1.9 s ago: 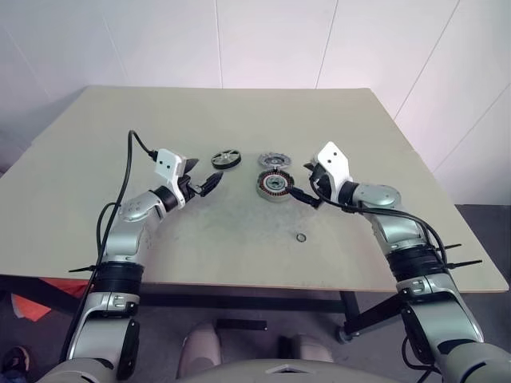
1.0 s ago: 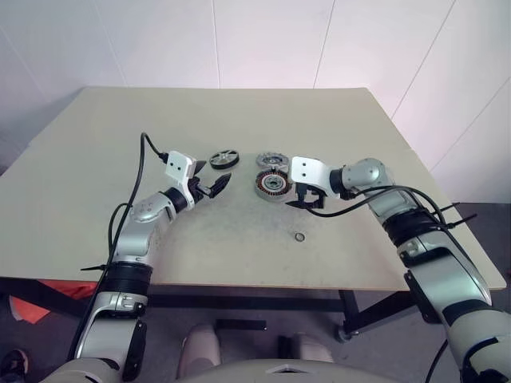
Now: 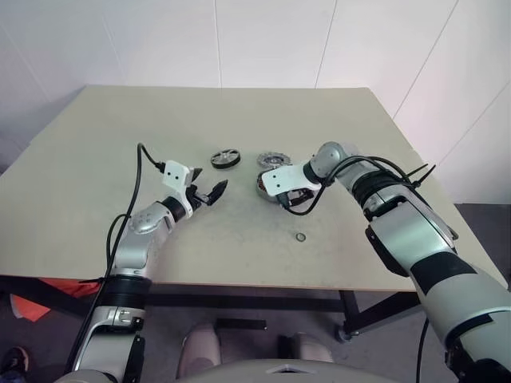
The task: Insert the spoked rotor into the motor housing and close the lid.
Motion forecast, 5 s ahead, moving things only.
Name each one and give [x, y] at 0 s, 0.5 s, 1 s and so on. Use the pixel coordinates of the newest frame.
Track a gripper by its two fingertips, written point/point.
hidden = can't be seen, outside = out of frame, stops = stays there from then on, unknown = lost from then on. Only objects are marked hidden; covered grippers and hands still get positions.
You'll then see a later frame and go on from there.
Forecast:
round motor housing with copper coils: [274, 185] [272, 184] [256, 198] [249, 205] stops
gray motor lid: [274, 160] [271, 160] [253, 171] [243, 178] stops
small metal ring: [300, 237] [300, 237] [300, 235] [299, 235] [299, 235] [299, 235] [301, 230] [288, 221] [249, 206] stops
left gripper: [228, 180]/[203, 168] [227, 181]/[202, 169] [227, 181]/[203, 169] [224, 180]/[199, 167] [215, 175]/[191, 163] [215, 170]/[191, 157] [213, 172]/[189, 160] [212, 173]/[188, 161] [211, 173]/[186, 162] [206, 172]/[180, 160] [206, 173]/[180, 161]
right gripper: [279, 203]/[279, 171] [270, 199]/[271, 171] [260, 220]/[262, 187] [259, 225]/[262, 190] [279, 216]/[285, 189] [287, 244]/[295, 221] [294, 235]/[298, 223] [283, 223]/[286, 215] [245, 208]/[247, 201] [243, 207]/[247, 196] [242, 203]/[251, 182]

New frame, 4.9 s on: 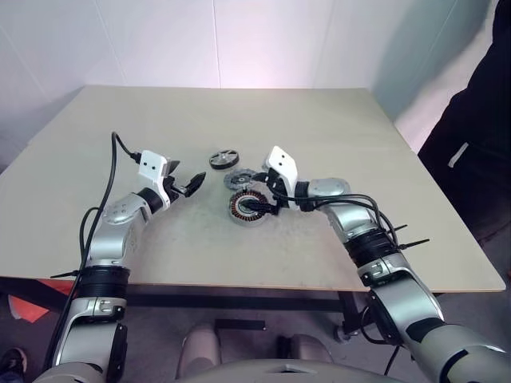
spoked rotor: [224, 160] [224, 160] [224, 160] [224, 160] [224, 160] [225, 160] [228, 160] [232, 159] [233, 158] [235, 168] [243, 185]
left gripper: [206, 172]/[180, 160] [206, 173]/[180, 162] [206, 174]/[180, 163] [205, 174]/[180, 163] [205, 173]/[179, 164] [215, 161]/[197, 164] [222, 152]/[213, 161] [224, 156]/[220, 161] [224, 161]/[222, 164] [223, 172]/[221, 177] [228, 188]/[226, 194]
right gripper: [241, 203]/[252, 177] [248, 203]/[249, 199] [248, 202]/[250, 198] [249, 200]/[250, 196] [250, 202]/[252, 198] [253, 188]/[256, 184] [258, 174]/[261, 171] [261, 170]/[264, 166] [262, 168]/[264, 165] [283, 164]/[286, 160] [305, 163]/[308, 158]

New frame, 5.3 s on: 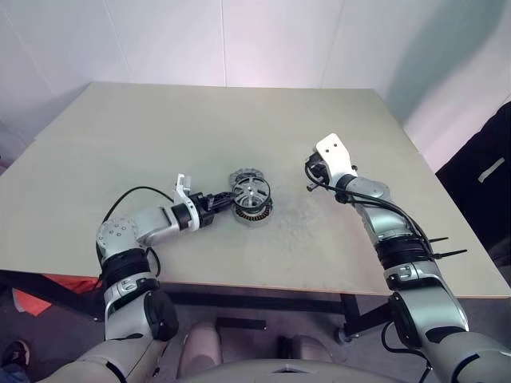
spoked rotor: [252, 194] [254, 204] [254, 207] [254, 207] [253, 207] [253, 207] [254, 206] [255, 204] [256, 203] [252, 206] [253, 207]
left gripper: [236, 194]/[234, 200] [243, 199]/[239, 207] [223, 179]/[217, 195] [215, 167]/[211, 184] [212, 171]/[208, 187] [214, 173]/[210, 189] stops
right gripper: [306, 166]/[309, 161] [306, 166]/[309, 161] [293, 167]/[296, 163] [264, 181]/[267, 174] [251, 200]/[254, 190] [248, 204]/[252, 193] [249, 203]/[252, 194] [250, 200]/[252, 194] [252, 199]/[255, 191] [248, 201]/[258, 184] [246, 200]/[257, 182]

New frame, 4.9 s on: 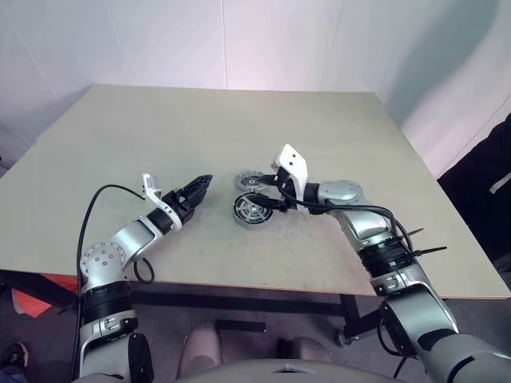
round motor housing with copper coils: [253, 211] [253, 211] [251, 210] [243, 210] [239, 207] [239, 199] [240, 195] [240, 199] [230, 197] [228, 199] [234, 199]
gray motor lid: [252, 181] [252, 181] [250, 181] [241, 180] [239, 180] [252, 177] [262, 177] [263, 182] [263, 194] [265, 192] [270, 191]
spoked rotor: [253, 207] [253, 207] [251, 207] [243, 207] [239, 205] [240, 197] [241, 191] [241, 195] [230, 195] [228, 196] [234, 195]
left gripper: [212, 176]/[208, 189] [211, 177]/[206, 190] [212, 179]/[207, 191] [210, 184]/[206, 193] [210, 184]/[206, 193] [208, 185]/[205, 195] [207, 187]/[204, 196] [208, 189]/[205, 198] [204, 194]/[202, 202] [206, 195]/[203, 203] [216, 192]/[212, 199]
right gripper: [246, 197]/[257, 179] [248, 211]/[259, 193] [275, 196]/[272, 166] [266, 213]/[253, 191] [261, 216]/[252, 196] [255, 209]/[255, 192] [252, 205]/[258, 191] [252, 208]/[258, 194] [240, 207]/[243, 193] [241, 193]/[243, 183] [277, 158]/[281, 163]

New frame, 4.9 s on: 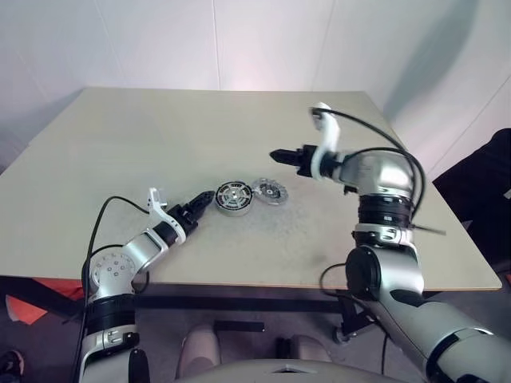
round motor housing with copper coils: [234, 199] [236, 198] [235, 198] [234, 199] [221, 199] stops
gray motor lid: [270, 191] [272, 191] [271, 191] [270, 191] [255, 190] [256, 187] [257, 182] stops
spoked rotor: [234, 195] [236, 195] [235, 195] [234, 195] [221, 196] stops
left gripper: [215, 191]/[211, 199] [219, 193]/[215, 199] [214, 196]/[210, 203] [209, 200]/[205, 207] [205, 200]/[202, 207] stops
right gripper: [270, 154]/[273, 157] [307, 176]/[313, 188] [296, 185]/[303, 198] [286, 195]/[293, 207] [267, 192]/[273, 204] [250, 186]/[258, 199] [249, 181]/[255, 190] [250, 176]/[253, 182] [247, 169]/[254, 181] [245, 159]/[254, 176] [230, 142]/[239, 158]

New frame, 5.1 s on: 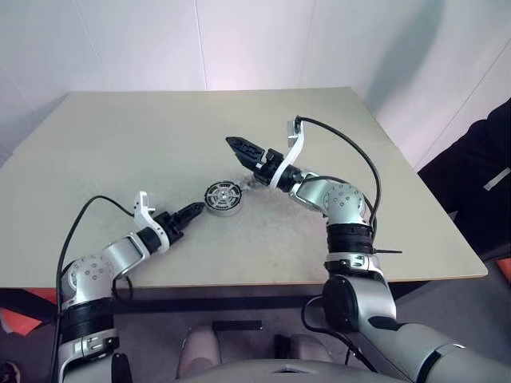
round motor housing with copper coils: [223, 199] [224, 199] [223, 199] [220, 199] [217, 197] [210, 199] stops
gray motor lid: [257, 180] [259, 189] [258, 189] [255, 189] [250, 185] [241, 182] [223, 172] [210, 189] [208, 191] stops
spoked rotor: [223, 195] [224, 195] [223, 196] [220, 195] [217, 194] [210, 195] stops
left gripper: [204, 203]/[201, 210] [205, 204]/[202, 211] [205, 205]/[201, 212] [204, 207]/[200, 213] [203, 209]/[200, 215] [204, 208]/[200, 215] [203, 207]/[200, 213] [201, 205]/[199, 211] [166, 168]/[162, 176] [150, 170]/[147, 178] [151, 178]/[148, 186]
right gripper: [226, 138]/[236, 154] [249, 155]/[263, 174] [256, 176]/[271, 193] [258, 184]/[272, 201] [247, 173]/[261, 193] [226, 168]/[238, 186] [209, 138]/[222, 156] [201, 142]/[207, 148] [200, 176]/[221, 154] [201, 189]/[218, 165] [199, 188]/[216, 164]

